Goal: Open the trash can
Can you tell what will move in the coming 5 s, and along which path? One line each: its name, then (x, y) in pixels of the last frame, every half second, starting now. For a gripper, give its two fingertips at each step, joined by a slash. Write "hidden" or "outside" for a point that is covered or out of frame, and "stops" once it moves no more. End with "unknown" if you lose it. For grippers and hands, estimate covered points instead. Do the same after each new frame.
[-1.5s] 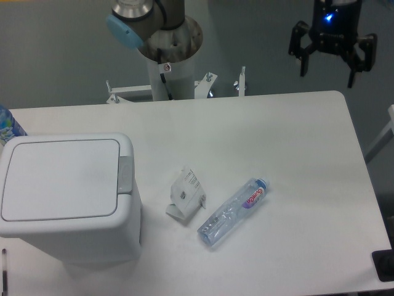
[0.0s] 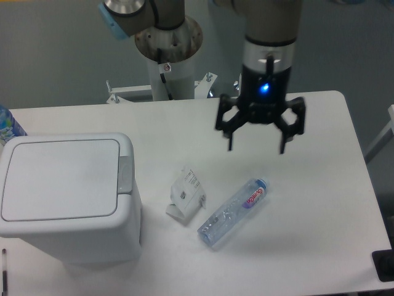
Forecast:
white trash can lid: (61, 179) (61, 179) (61, 179) (61, 179) (61, 179) (61, 179) (61, 179) (54, 178) (34, 174) (13, 170) (9, 169)
gripper: (277, 152)/(230, 150) (227, 174)/(178, 170) (188, 181)/(140, 177) (181, 184)/(134, 180) (180, 185)/(133, 181) (176, 186)/(129, 181) (176, 187)/(130, 182) (177, 187)/(130, 182) (177, 187)/(130, 182) (178, 188)/(130, 183) (268, 168)/(215, 172)

